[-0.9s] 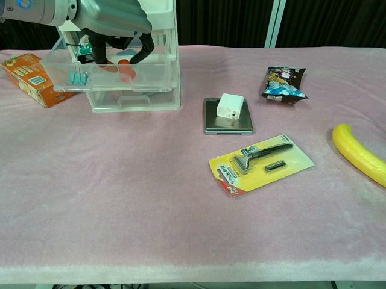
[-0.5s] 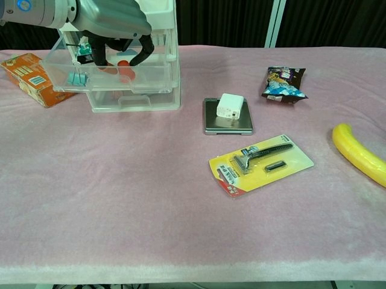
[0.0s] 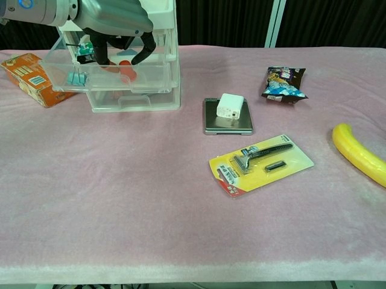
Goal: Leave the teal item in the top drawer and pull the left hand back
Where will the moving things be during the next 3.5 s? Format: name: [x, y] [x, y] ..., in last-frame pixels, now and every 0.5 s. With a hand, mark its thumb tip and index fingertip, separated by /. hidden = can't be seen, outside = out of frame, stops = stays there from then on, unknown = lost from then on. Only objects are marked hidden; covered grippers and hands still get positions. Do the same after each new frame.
small red-orange cup: [127, 72] [129, 73] [130, 59] [125, 21] [43, 13] [23, 119] [38, 157] [45, 164]
left robot hand: [132, 63]/[117, 70] [133, 65]/[119, 72] [134, 52]/[120, 58] [130, 13]/[115, 20] [42, 2]/[28, 12] [26, 110]/[9, 119] [42, 148]/[26, 157] [59, 147]/[28, 167]

